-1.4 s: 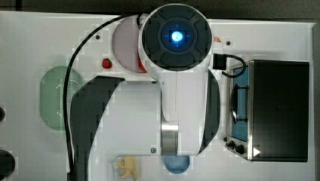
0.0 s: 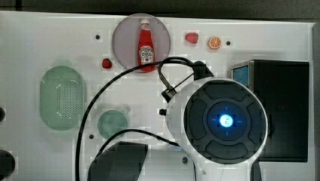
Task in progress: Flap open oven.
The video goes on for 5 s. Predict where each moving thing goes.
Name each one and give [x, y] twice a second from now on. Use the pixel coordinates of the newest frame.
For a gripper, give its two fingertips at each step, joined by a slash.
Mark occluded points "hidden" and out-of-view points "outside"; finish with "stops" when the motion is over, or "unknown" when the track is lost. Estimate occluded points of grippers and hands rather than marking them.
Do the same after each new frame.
blue oven door with black handle: [239, 103] [239, 103] [239, 103] [239, 103] [239, 103] [239, 103] [239, 103] [236, 103] [223, 103] [217, 102] [214, 102]
gripper: [185, 119]/[178, 109] [204, 118]/[195, 110] [228, 116]/[218, 111] [256, 111]/[247, 109] [251, 114]/[242, 112] [247, 109]/[240, 108] [246, 108]/[237, 107] [236, 105]/[228, 105] [215, 102]/[207, 102] [199, 102]/[193, 103] [194, 105]/[189, 106]

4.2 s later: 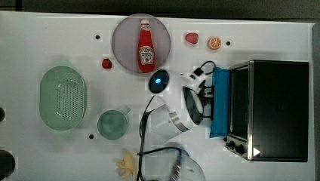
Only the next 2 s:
blue oven door with black handle: [219, 103] [216, 102] [213, 102] stops
gripper: [208, 101]/[202, 102] [197, 104]/[191, 105] [194, 105]/[189, 106] [193, 102]/[187, 101] [181, 81]/[174, 77]

